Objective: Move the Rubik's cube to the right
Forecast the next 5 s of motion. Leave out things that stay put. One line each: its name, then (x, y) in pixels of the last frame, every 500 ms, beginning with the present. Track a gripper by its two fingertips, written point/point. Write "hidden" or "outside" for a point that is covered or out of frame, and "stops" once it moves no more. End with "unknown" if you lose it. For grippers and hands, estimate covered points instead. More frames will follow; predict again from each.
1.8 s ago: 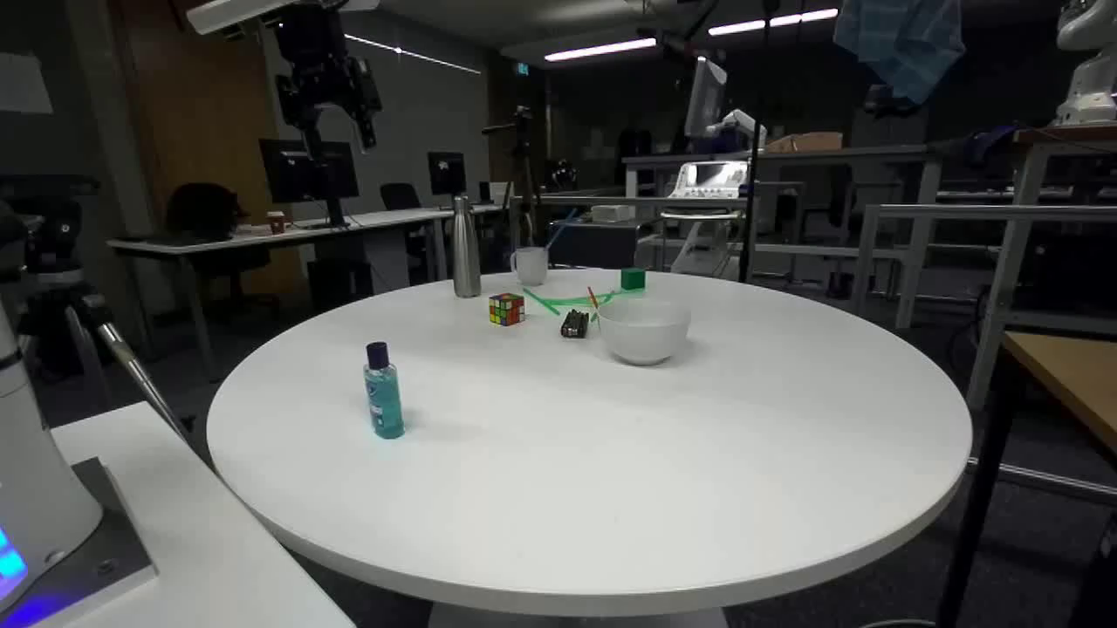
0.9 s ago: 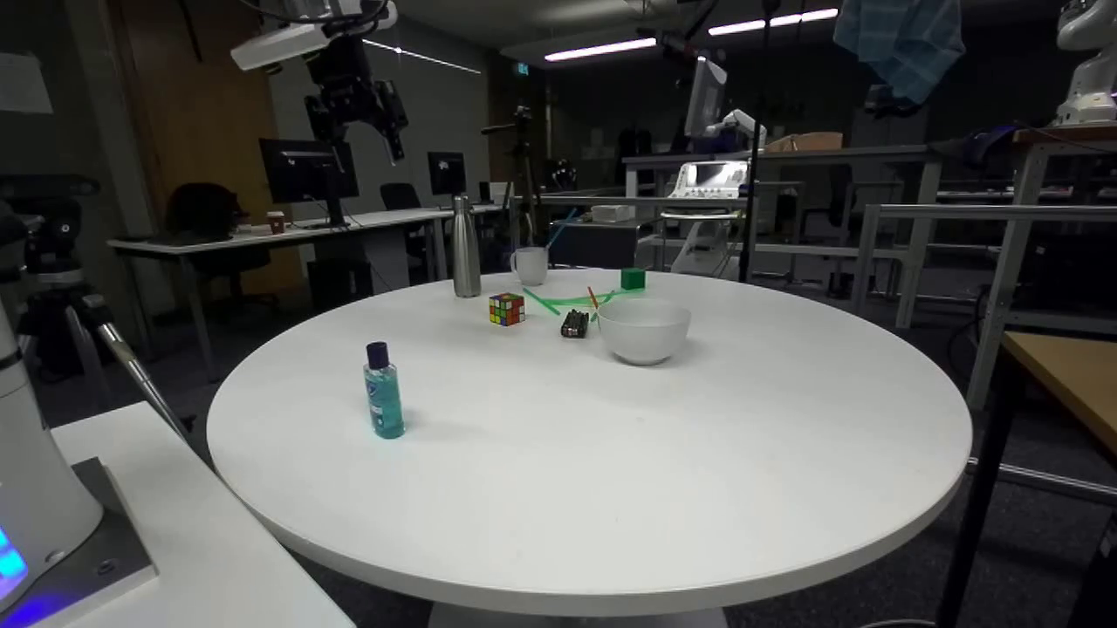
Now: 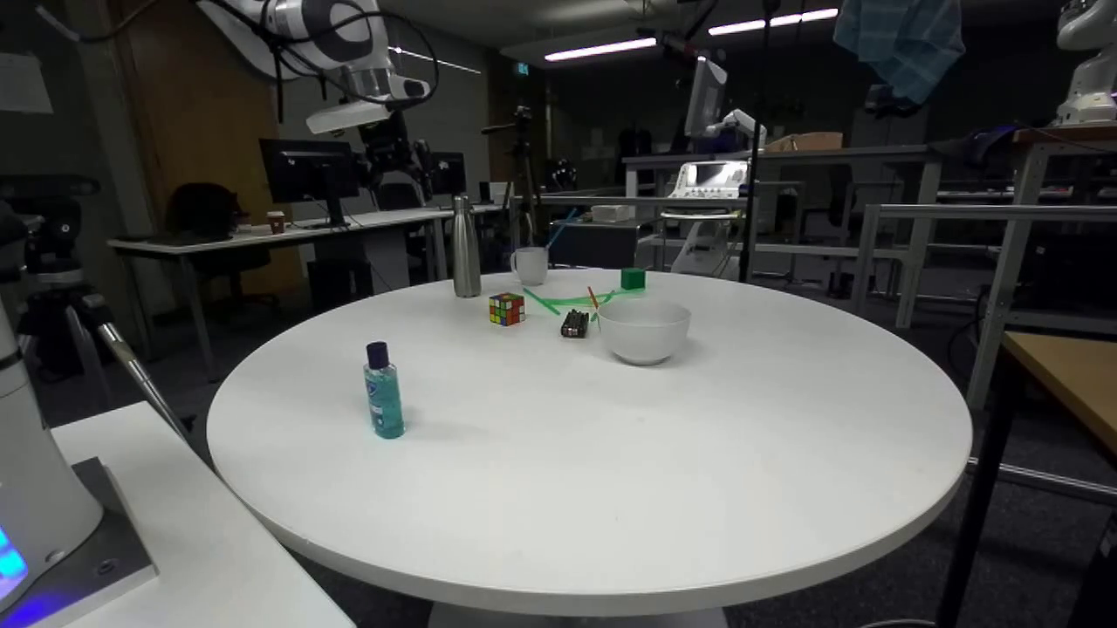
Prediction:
gripper: (428, 204)/(386, 209) (460, 218)/(423, 225) (502, 210)/(466, 218) (532, 213)/(498, 221) (523, 249)/(491, 249) (519, 252)/(492, 248) (517, 268)/(491, 263) (513, 280)/(487, 274) (508, 292)/(483, 285) (508, 307)/(483, 299) (512, 297)/(486, 290)

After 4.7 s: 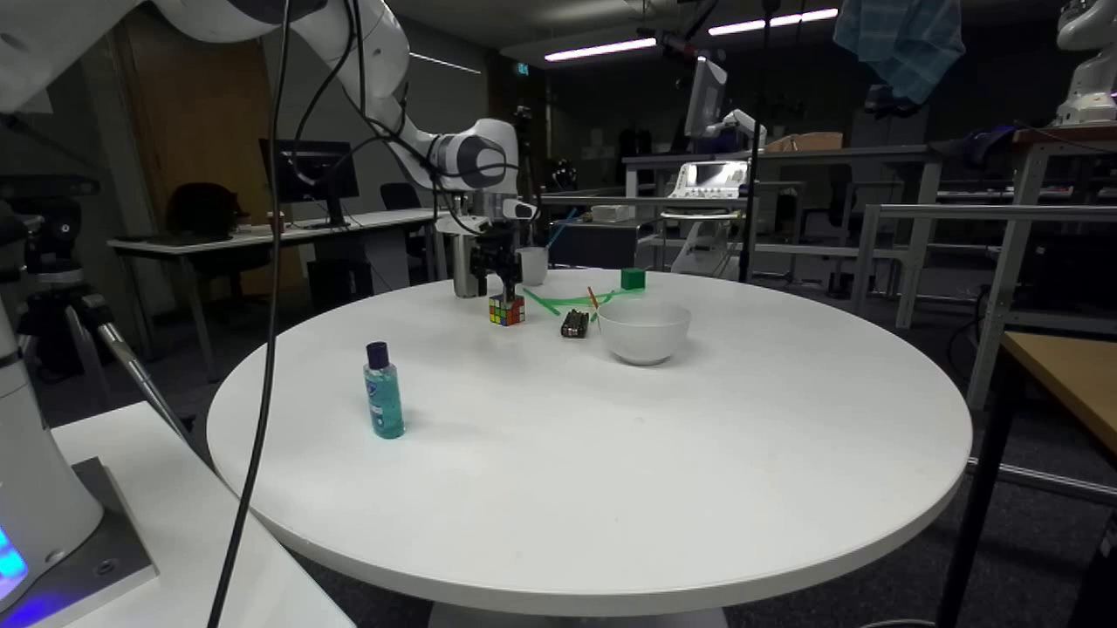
Rubik's cube: (506, 309) (506, 309) (506, 309) (506, 309) (506, 309) (505, 309) (502, 301) (498, 286) (492, 280) (474, 300) (452, 314)
gripper: (509, 303)/(484, 296) (513, 295)/(487, 288) (513, 295)/(487, 288) (524, 290)/(499, 283) (520, 296)/(496, 288) (514, 312)/(491, 304) (510, 318)/(495, 313) (505, 303)/(491, 298) (500, 288)/(486, 284) (478, 310)/(465, 305) (452, 324)/(442, 318)

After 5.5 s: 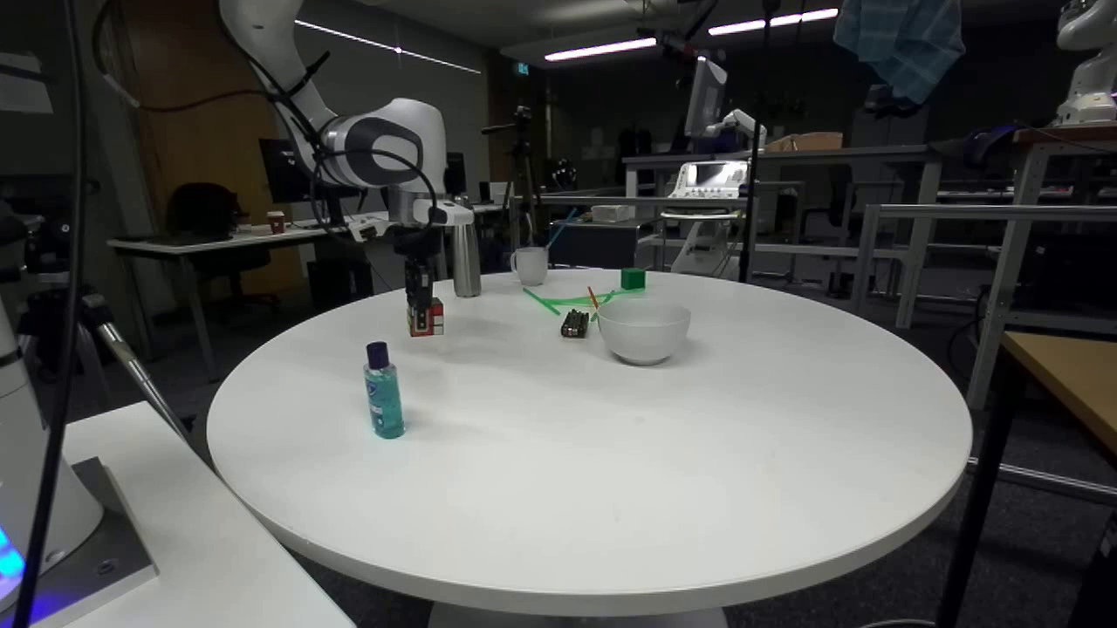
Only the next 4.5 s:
Rubik's cube: (426, 318) (417, 318) (420, 322) (425, 328) (431, 333) (439, 341) (445, 347) stops
gripper: (423, 330)/(417, 321) (408, 332)/(410, 321) (408, 332)/(422, 320) (411, 332)/(432, 321) (418, 346)/(441, 335) (424, 357)/(448, 346) (428, 353)/(455, 340) (425, 348)/(461, 331) (446, 312)/(473, 294) (457, 251)/(478, 235)

